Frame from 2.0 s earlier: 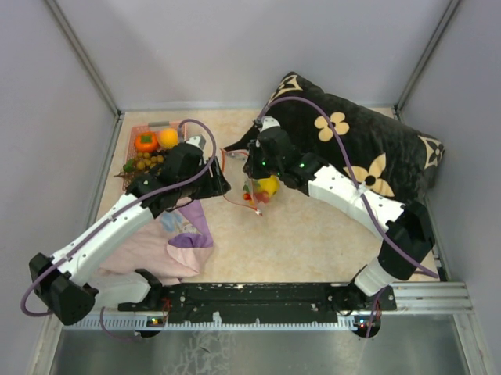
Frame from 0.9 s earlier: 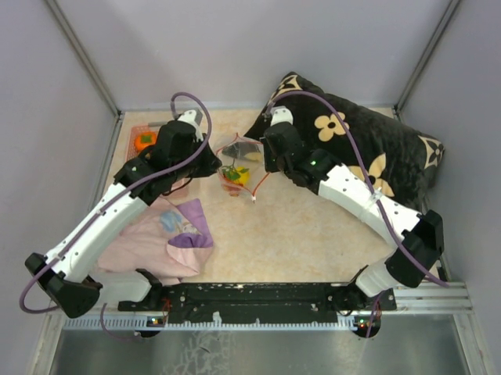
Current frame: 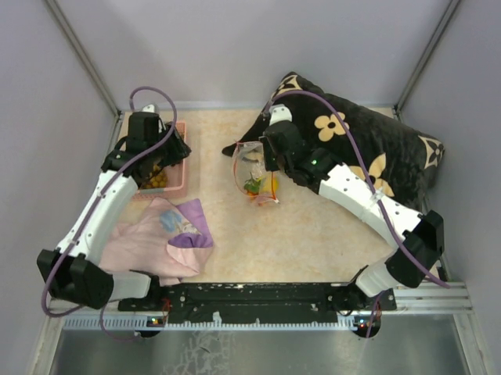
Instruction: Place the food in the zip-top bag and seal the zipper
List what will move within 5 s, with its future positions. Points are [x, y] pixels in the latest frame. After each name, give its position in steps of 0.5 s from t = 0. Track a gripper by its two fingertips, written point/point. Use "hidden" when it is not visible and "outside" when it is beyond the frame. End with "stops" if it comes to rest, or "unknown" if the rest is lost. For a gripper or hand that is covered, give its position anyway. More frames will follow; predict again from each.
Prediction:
pink plastic basket: [157, 160] [157, 160] [158, 160] [166, 162] [174, 163] [181, 164] stops
dark grape bunch: [173, 159] [173, 159] [174, 158] [182, 160] [189, 161] [196, 162] [196, 162] [196, 162] [194, 161] [193, 157] [195, 154]
yellow-orange peach: hidden [174, 137] hidden hidden hidden [203, 144] stops
brown longan bunch with leaves: [149, 174] [149, 174] [151, 174] [156, 174] [162, 175] [167, 176] [167, 177] [167, 177] [166, 174] [166, 171] [166, 170]
robot's left gripper: [178, 156]/[190, 150] [170, 160]/[183, 153] [165, 152]/[178, 144] [178, 154]/[192, 146] [201, 163]/[213, 161] [191, 159]/[206, 157] [189, 169]/[203, 160] [190, 170]/[205, 160] [191, 168]/[199, 164] [189, 155]/[189, 155] [183, 148]/[183, 148]
robot's right gripper: [267, 155]/[268, 155] [257, 158]/[257, 158] [256, 159]/[256, 159] [255, 161]/[256, 161] [255, 163]/[255, 163] [257, 169]/[257, 168] [257, 168]/[258, 168] [259, 166]/[260, 166] stops

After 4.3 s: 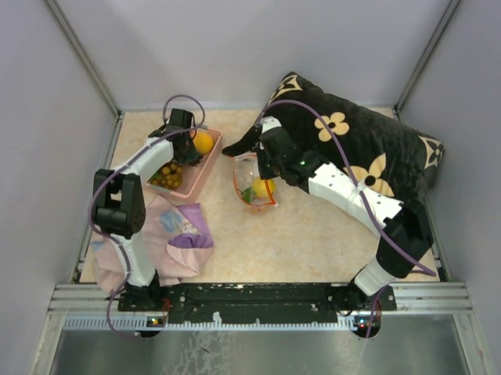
dark grape bunch: [193, 159] [194, 155] [196, 152] [198, 148] [218, 159] [237, 169] [240, 179] [244, 190] [246, 193] [246, 193] [242, 184]
robot's left gripper: [191, 160]/[191, 160] [186, 152]/[186, 152] [182, 143]/[182, 143] [192, 134]/[192, 134] [224, 139]/[224, 139] [235, 156]/[235, 156] [239, 158]/[239, 158] [234, 159]/[243, 158] [220, 170]/[234, 167] [229, 199]/[232, 198] [231, 165]/[231, 165]
robot's right gripper: [260, 168]/[260, 168] [262, 167]/[262, 166] [261, 166]/[262, 166] [257, 167]/[257, 167] [254, 167]/[254, 166] [253, 166]/[253, 166] [251, 166]/[252, 166] [251, 164]/[252, 164] [252, 164]/[253, 164] [252, 164]/[252, 164] [275, 156]/[275, 156]

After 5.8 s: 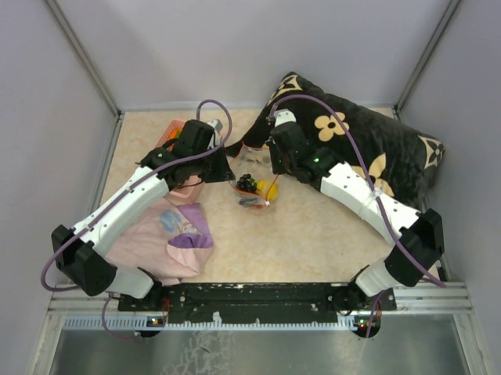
dark grape bunch: [247, 184] [249, 189] [248, 190] [247, 191] [247, 191] [247, 191] [247, 192] [246, 193] stops
yellow-orange peach: hidden [204, 142] [203, 142] [203, 143] [202, 145] [199, 149] [191, 140] [203, 154] [224, 169] [245, 177] [246, 183]
robot's left gripper: [232, 178]/[234, 177] [203, 161]/[223, 157] [182, 154]/[200, 142] [190, 152]/[206, 137] [192, 152]/[207, 137] [191, 152]/[205, 139] [183, 139]/[200, 128] [195, 151]/[215, 149] [223, 164]/[241, 168] [239, 170]/[259, 177] [235, 169]/[257, 174]
robot's right gripper: [276, 161]/[276, 161] [274, 161]/[274, 161] [271, 161]/[271, 161] [269, 162]/[269, 162] [269, 163]/[269, 163] [269, 163]/[269, 163] [268, 164]/[269, 164] [266, 165]/[266, 165] [262, 167]/[263, 167] stops

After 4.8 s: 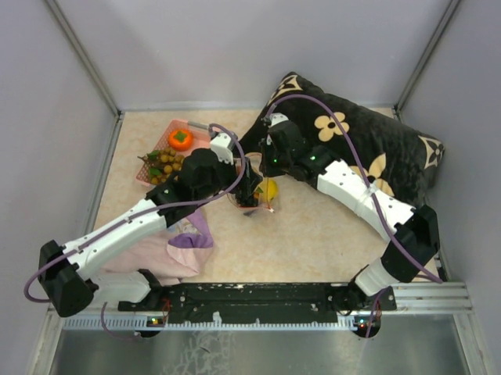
yellow-orange peach: [249, 180] [243, 186] [242, 189] [243, 192] stops
red-orange persimmon: [180, 139] [180, 139] [180, 139] hidden hidden hidden hidden [188, 142] [189, 139] [189, 135] [194, 136]
robot's left gripper: [240, 171]/[261, 177] [232, 170]/[256, 173] [230, 167]/[256, 170] [195, 147]/[223, 147] [172, 146]/[199, 145] [171, 142]/[195, 146] [173, 138]/[194, 145] [176, 140]/[194, 148] [184, 138]/[197, 142] [186, 136]/[200, 139] [189, 130]/[204, 130]

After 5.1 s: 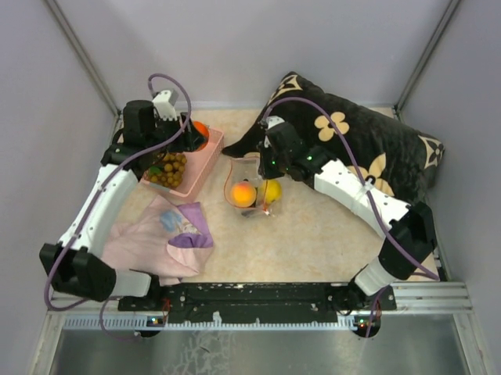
dark grape bunch: [248, 200] [257, 200] hidden hidden hidden hidden hidden hidden hidden hidden [258, 207]
yellow-orange peach: [243, 195] [254, 194] [252, 194] [247, 192] [244, 192] hidden hidden hidden hidden hidden [253, 174]
red-orange persimmon: [196, 136] [229, 162] [248, 175] [241, 170] [244, 181] [245, 191] [246, 200] [247, 200] [248, 200] [253, 195] [257, 193]
yellow lemon: [270, 191] [274, 181] [275, 182] [275, 187] stops
red berry cluster with leaves: [261, 205] [269, 198] [269, 199] [269, 202] [269, 203] [271, 202] [272, 202] [272, 201] [272, 200] [269, 203] [268, 206]
robot's left gripper: [192, 138]/[206, 139] [224, 163]/[235, 165] [244, 178]/[257, 179] [236, 174]/[251, 173] [235, 175]/[257, 172] [232, 175]/[254, 172] [218, 176]/[240, 172] [219, 201]/[230, 198] [231, 204]/[231, 204] [239, 172]/[239, 172] [230, 195]/[230, 195]
robot's right gripper: [260, 171]/[260, 171] [261, 162]/[261, 162] [259, 163]/[259, 163] [255, 165]/[256, 165] [255, 166]/[255, 166] [255, 168]/[255, 168] [254, 169]/[254, 169] [253, 170]/[253, 169] [254, 169]/[254, 169] [274, 158]/[275, 158] [269, 163]/[269, 163]

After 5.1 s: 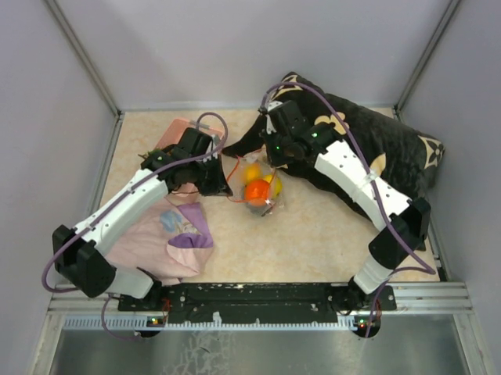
dark grape bunch: [258, 207] [253, 209] [249, 211] [247, 209] stops
yellow-orange peach: [253, 174] [251, 176] [246, 178] [243, 178] [243, 176] [245, 175] stops
red-orange persimmon: [258, 193] [249, 194] [247, 195] [243, 193] stops
brown longan bunch with leaves: [165, 166] hidden hidden [165, 166] [165, 166] [165, 166] [165, 166] [165, 166] [165, 166] [167, 162] [171, 148]
yellow lemon: [272, 185] [270, 191] [266, 192] stops
red berry cluster with leaves: [268, 207] [265, 211] [262, 214] [258, 213] stops
robot's left gripper: [231, 193]/[231, 193] [231, 191]/[231, 191] [233, 187]/[233, 187] [236, 177]/[236, 177] [234, 176]/[234, 176] [233, 178]/[233, 178] [218, 168]/[229, 167] [148, 165]/[164, 157] [134, 163]/[147, 154] [150, 164]/[154, 162] [152, 151]/[152, 151]
robot's right gripper: [269, 161]/[269, 161] [277, 168]/[277, 168] [274, 165]/[281, 163] [276, 162]/[278, 162] stops

